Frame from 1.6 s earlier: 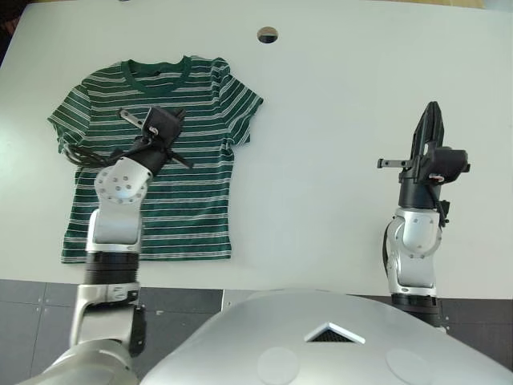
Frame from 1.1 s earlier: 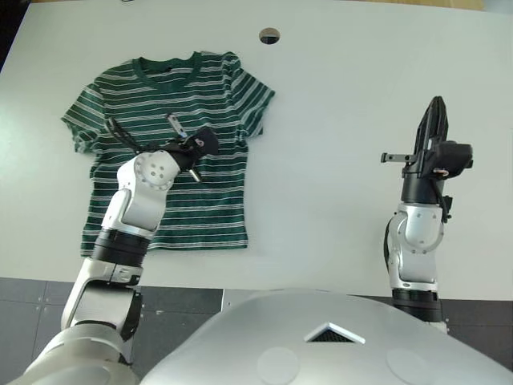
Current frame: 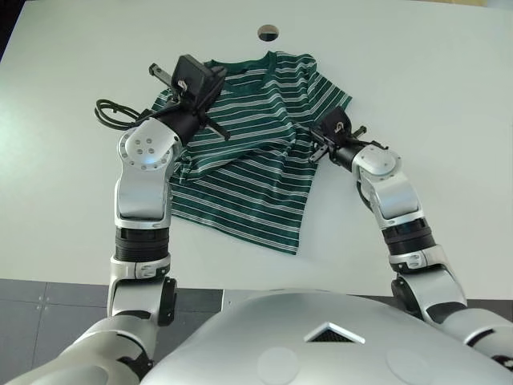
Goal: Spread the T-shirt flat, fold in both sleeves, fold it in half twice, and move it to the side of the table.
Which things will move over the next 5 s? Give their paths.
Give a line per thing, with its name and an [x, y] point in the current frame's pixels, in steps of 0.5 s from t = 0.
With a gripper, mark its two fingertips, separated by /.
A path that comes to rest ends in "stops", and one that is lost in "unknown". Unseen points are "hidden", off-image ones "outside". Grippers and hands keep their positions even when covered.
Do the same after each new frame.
green striped T-shirt: [244, 147] [276, 144] [308, 140] [313, 151] [322, 172] [323, 180] [324, 180] stops
left gripper: [220, 67]/[225, 69] [219, 54]/[224, 57] [218, 42]/[224, 44] [217, 76]/[222, 78] [211, 93]/[219, 94] [205, 115]/[216, 115] [217, 129]/[223, 132] [242, 126]/[246, 130] [284, 123]/[288, 126] [289, 106]/[296, 111] [250, 28]/[265, 35]
right gripper: [309, 131]/[313, 128] [310, 148]/[312, 144] [311, 164]/[312, 160] [325, 225]/[325, 220] [347, 249]/[347, 244] [359, 198]/[360, 193] [409, 79]/[414, 73] [444, 58]/[451, 54] [412, 127]/[421, 123] [415, 124]/[426, 124] [400, 128]/[404, 123]

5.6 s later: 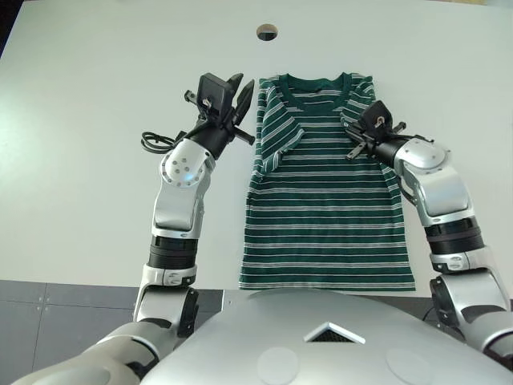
green striped T-shirt: [323, 186] [323, 187] [322, 187] [322, 188] [323, 188] [324, 188] [323, 189] [321, 192] [317, 189] [321, 162] [323, 148]
left gripper: [242, 74]/[254, 79] [244, 129]/[251, 139] [246, 184]/[248, 198] [248, 239]/[245, 257] [256, 239]/[253, 257] [258, 238]/[255, 256] [259, 239]/[257, 250] [258, 242]/[256, 246] [252, 209]/[251, 214] [252, 125]/[252, 132] [249, 99]/[250, 105]
right gripper: [345, 129]/[348, 125] [364, 165]/[365, 154] [384, 202]/[383, 183] [403, 238]/[400, 213] [397, 242]/[390, 217] [403, 251]/[391, 226] [399, 255]/[392, 240] [388, 262]/[386, 258] [375, 255]/[374, 249] [389, 191]/[388, 185] [401, 141]/[402, 135]

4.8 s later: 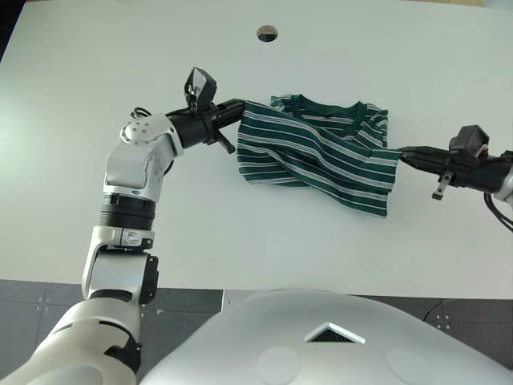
green striped T-shirt: [321, 151] [327, 144] [299, 126] [297, 125] [296, 131] [300, 156] [299, 155] [300, 154] [300, 153] [299, 156] [296, 158]
left gripper: [244, 102]/[245, 108] [256, 95]/[256, 101] [227, 78]/[229, 83] [209, 75]/[220, 80] [209, 81]/[224, 87] [267, 125]/[270, 134] [273, 167]/[273, 171] [277, 170]/[277, 174] [282, 173]/[282, 177] [278, 166]/[278, 170] [271, 156]/[271, 160]
right gripper: [398, 156]/[398, 149] [405, 120]/[407, 114] [426, 84]/[445, 76] [370, 121]/[379, 115] [323, 161]/[324, 157] [309, 190]/[309, 185] [303, 146]/[304, 141] [320, 140]/[321, 135] [337, 134]/[337, 129] [338, 139]/[339, 135] [337, 147]/[337, 143]

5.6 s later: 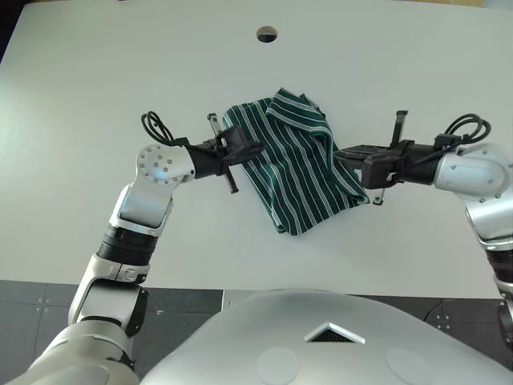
green striped T-shirt: [293, 162] [299, 171] [302, 184] [302, 188] [302, 188] [303, 189] [304, 190] [305, 163] [309, 147] [307, 133] [307, 133]
left gripper: [263, 144]/[263, 148] [274, 156]/[274, 161] [276, 171]/[276, 175] [267, 182]/[266, 191] [254, 201]/[250, 219] [257, 215]/[254, 227] [265, 227]/[264, 231] [257, 171]/[257, 178] [259, 121]/[261, 130] [263, 90]/[266, 96] [232, 45]/[238, 48]
right gripper: [334, 157]/[334, 152] [337, 186]/[337, 182] [336, 208]/[336, 204] [336, 218]/[334, 212] [339, 226]/[334, 216] [338, 229]/[335, 222] [335, 233]/[335, 229] [357, 199]/[357, 192] [358, 146]/[361, 137] [356, 113]/[365, 103] [342, 76]/[374, 46]

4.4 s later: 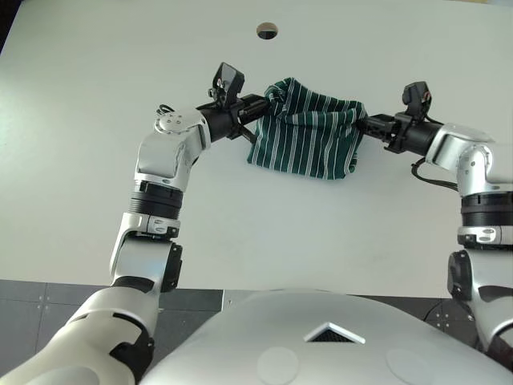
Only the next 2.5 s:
green striped T-shirt: [307, 133] [307, 133] [307, 133] [307, 133] [307, 133] [333, 127]
left gripper: [269, 99]/[271, 107] [240, 52]/[246, 55] [200, 18]/[206, 20] [208, 18]/[213, 22] [208, 26]/[213, 30] [209, 22]/[214, 26]
right gripper: [356, 126]/[358, 120] [354, 63]/[392, 33] [294, 128]/[302, 97] [301, 71]/[331, 40] [292, 109]/[296, 104] [318, 115]/[321, 111]

